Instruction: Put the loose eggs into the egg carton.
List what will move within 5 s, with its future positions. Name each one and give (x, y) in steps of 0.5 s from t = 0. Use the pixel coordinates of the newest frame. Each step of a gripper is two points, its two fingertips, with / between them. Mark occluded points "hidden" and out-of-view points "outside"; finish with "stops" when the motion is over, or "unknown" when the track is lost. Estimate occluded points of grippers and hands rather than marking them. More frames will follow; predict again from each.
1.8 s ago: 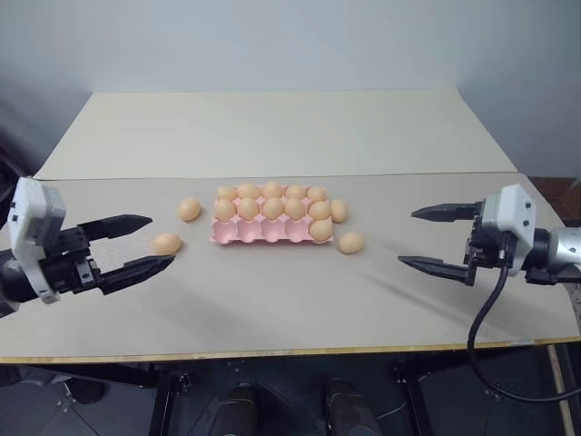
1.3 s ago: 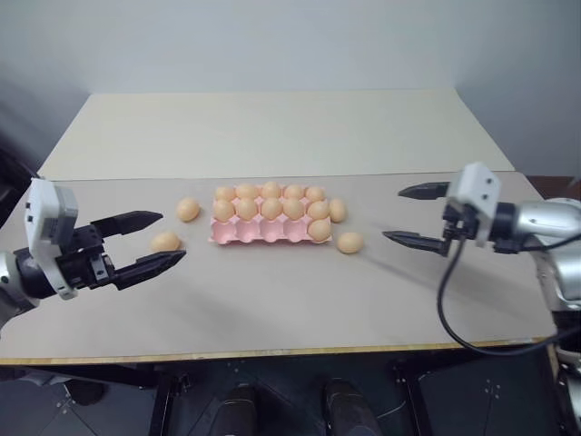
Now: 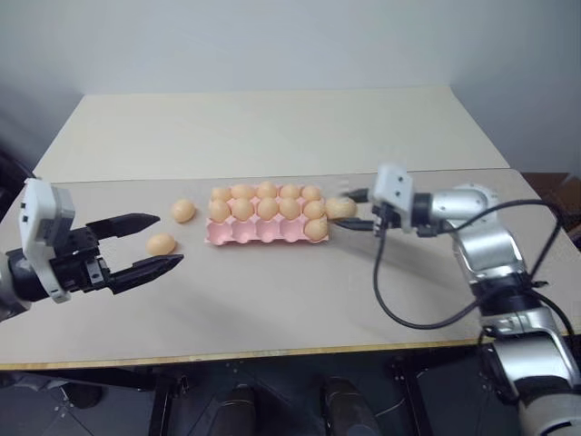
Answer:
brown egg: (341, 209) (311, 214) (302, 226) (295, 228) (293, 228) (290, 228) (288, 228) (287, 228) (289, 228) (291, 228) (295, 228)
brown egg: (333, 209) (337, 210) (341, 211) (336, 210) (335, 210) (332, 208) (337, 198) (316, 187) (265, 214) (267, 227) (271, 228)
left gripper: (161, 219)/(184, 256) (154, 217)/(178, 254) (144, 216)/(168, 252) (144, 218)/(164, 256) (148, 213)/(168, 254) (145, 213)/(166, 255) (145, 211)/(166, 253) (149, 212)/(170, 252) (148, 219)/(170, 259) (135, 221)/(159, 258) (116, 228)/(149, 254)
right gripper: (341, 194)/(331, 222) (347, 191)/(335, 221) (387, 191)/(371, 229) (392, 197)/(375, 234) (358, 194)/(344, 227) (340, 199)/(328, 227) (342, 188)/(328, 209) (319, 175)/(303, 198) (267, 195)/(253, 224) (314, 193)/(296, 229) (389, 197)/(368, 234)

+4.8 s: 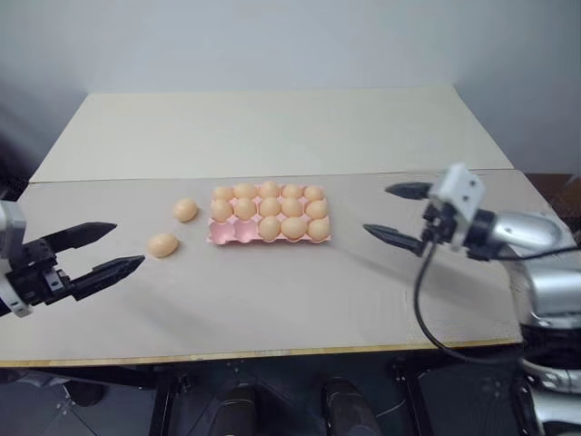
brown egg: (163, 244) (168, 242) (165, 239) (164, 234) (214, 207) (247, 223) (252, 228) stops
brown egg: (185, 210) (191, 209) (191, 209) (191, 209) hidden (193, 208) hidden (193, 208) stops
left gripper: (117, 224)/(145, 257) (115, 234)/(153, 250) (151, 236)/(180, 246) (158, 230)/(181, 237) (208, 201)/(232, 213) (240, 200)/(266, 223) (194, 207)/(221, 235) (112, 226)/(141, 258) (164, 195)/(199, 205) (184, 194)/(212, 198) (192, 199)/(212, 203)
right gripper: (384, 189)/(362, 225) (396, 209)/(378, 248) (390, 205)/(372, 245) (389, 209)/(371, 249) (389, 206)/(368, 246) (391, 202)/(368, 242) (393, 201)/(372, 240) (395, 201)/(377, 238) (390, 192)/(371, 230) (387, 194)/(367, 233) (389, 186)/(367, 225)

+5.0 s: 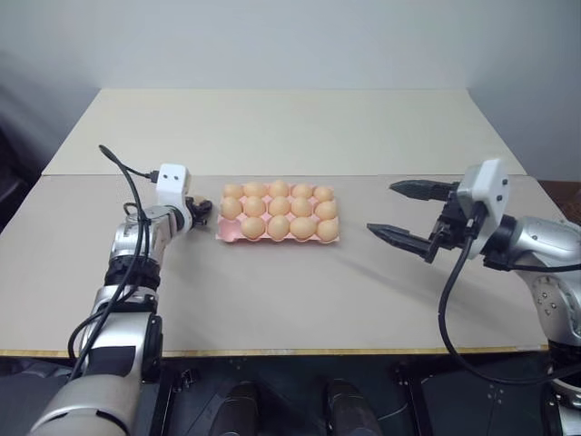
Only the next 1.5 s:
brown egg: (197, 205) (204, 197) (226, 228) (223, 229)
left gripper: (192, 199)/(212, 203) (198, 185)/(224, 194) (202, 200)/(226, 218) (167, 186)/(197, 212)

